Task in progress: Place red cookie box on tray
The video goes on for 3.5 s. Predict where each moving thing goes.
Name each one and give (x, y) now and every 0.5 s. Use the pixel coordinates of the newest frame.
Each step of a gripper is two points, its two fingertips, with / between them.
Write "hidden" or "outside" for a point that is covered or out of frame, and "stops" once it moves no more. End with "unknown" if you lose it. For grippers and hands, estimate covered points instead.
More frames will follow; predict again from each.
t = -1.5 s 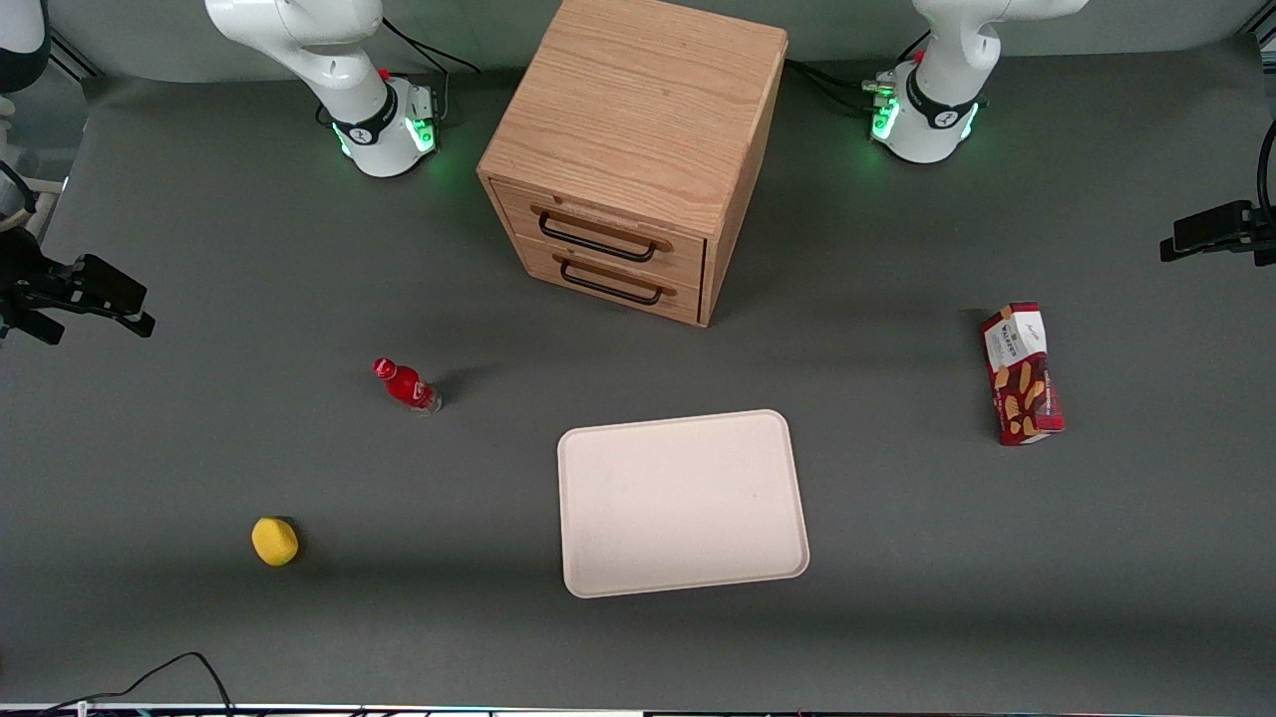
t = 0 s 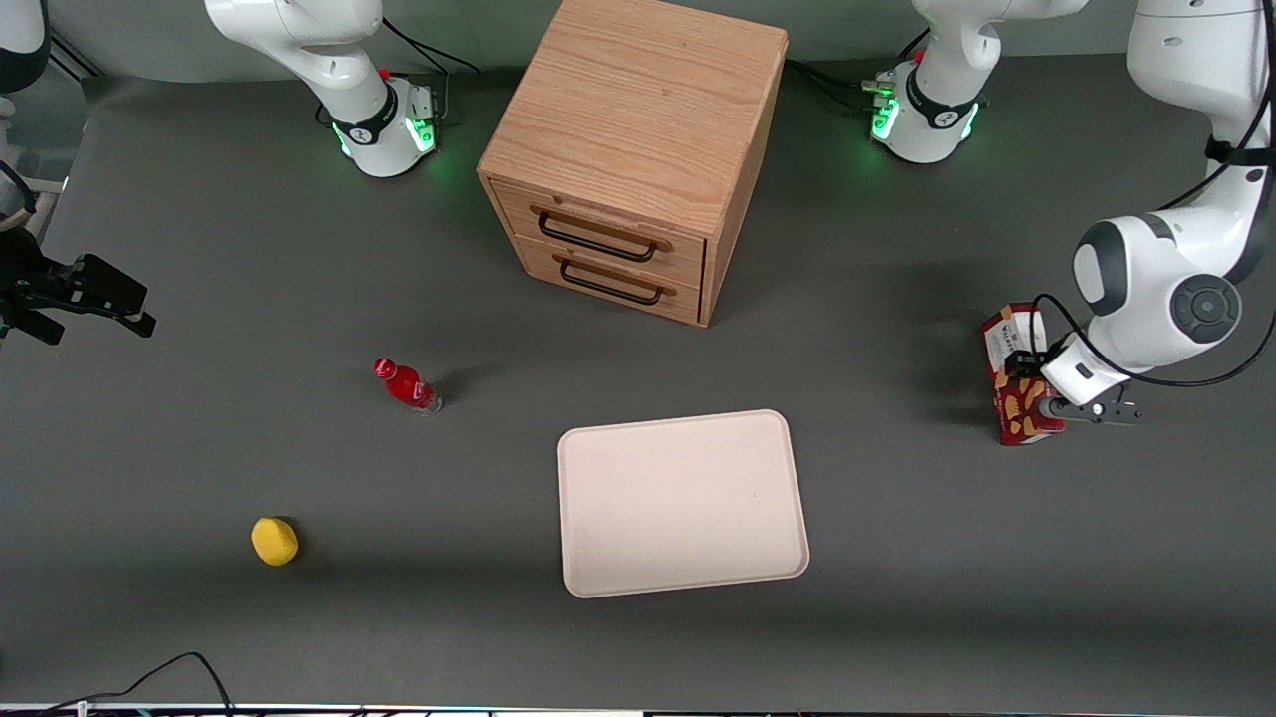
red cookie box: (1021, 374) (1054, 368) (1029, 369) (901, 384) (797, 471) (781, 483) stops
right gripper: (1005, 368)/(1019, 358) (1043, 365)/(1055, 354) (1020, 365)/(1032, 353) (889, 374)/(901, 360) (775, 460)/(791, 450) (764, 473)/(782, 465) (820, 445)/(830, 429) (1044, 330)/(1050, 310)

